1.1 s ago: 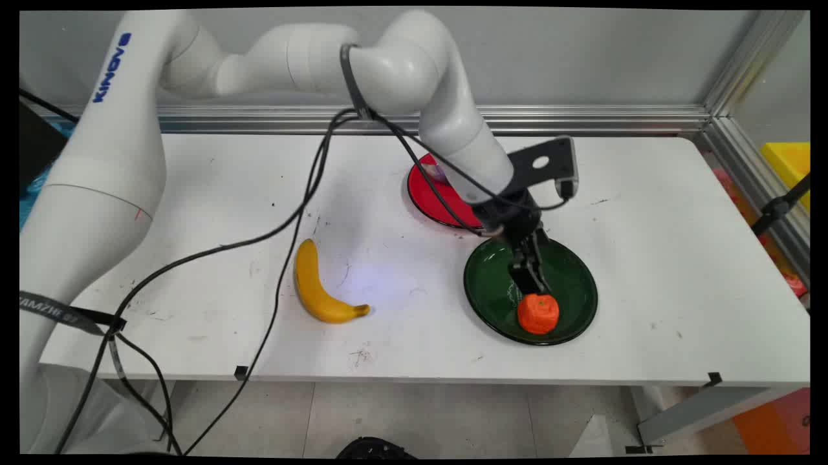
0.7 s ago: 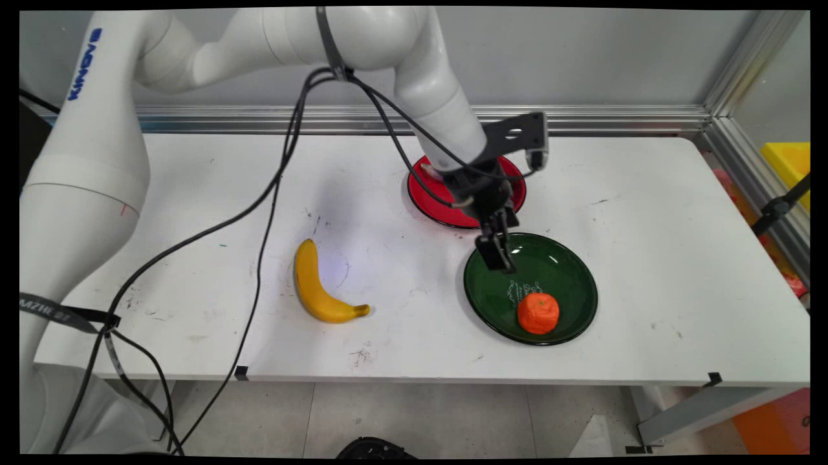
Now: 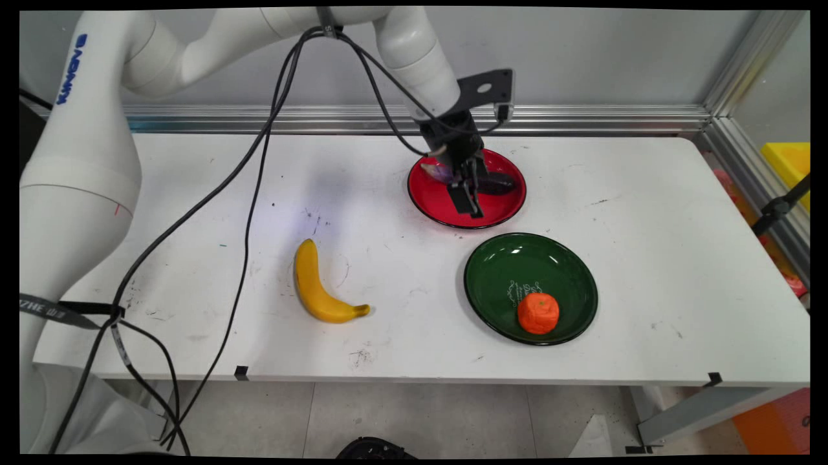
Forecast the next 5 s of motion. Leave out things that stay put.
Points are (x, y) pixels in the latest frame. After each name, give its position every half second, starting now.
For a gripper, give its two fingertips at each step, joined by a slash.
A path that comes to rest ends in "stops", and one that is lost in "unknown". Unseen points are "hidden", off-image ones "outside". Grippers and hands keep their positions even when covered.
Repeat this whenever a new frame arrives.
purple eggplant: (471, 180) (471, 180) (471, 180) (471, 180) (471, 180) (472, 176) (474, 173) (484, 179) (494, 184) (507, 208) (521, 235)
black robot gripper: (464, 212)/(477, 216) (466, 188)/(475, 184) (466, 182)/(474, 178) (466, 185)/(473, 177) (467, 190)/(472, 177) (470, 186)/(474, 173) (471, 183)/(476, 172) (482, 189)/(487, 178) (493, 194)/(498, 184) (505, 219)/(509, 209) (517, 248)/(521, 236)

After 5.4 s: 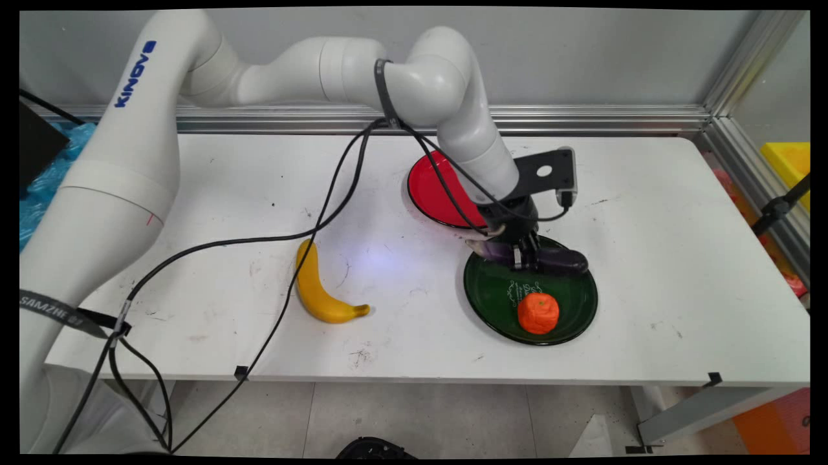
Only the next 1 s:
purple eggplant: (532, 257) (530, 268) (524, 274)
black robot gripper: (527, 270)/(530, 258) (528, 284)/(532, 272) (528, 297)/(534, 279)

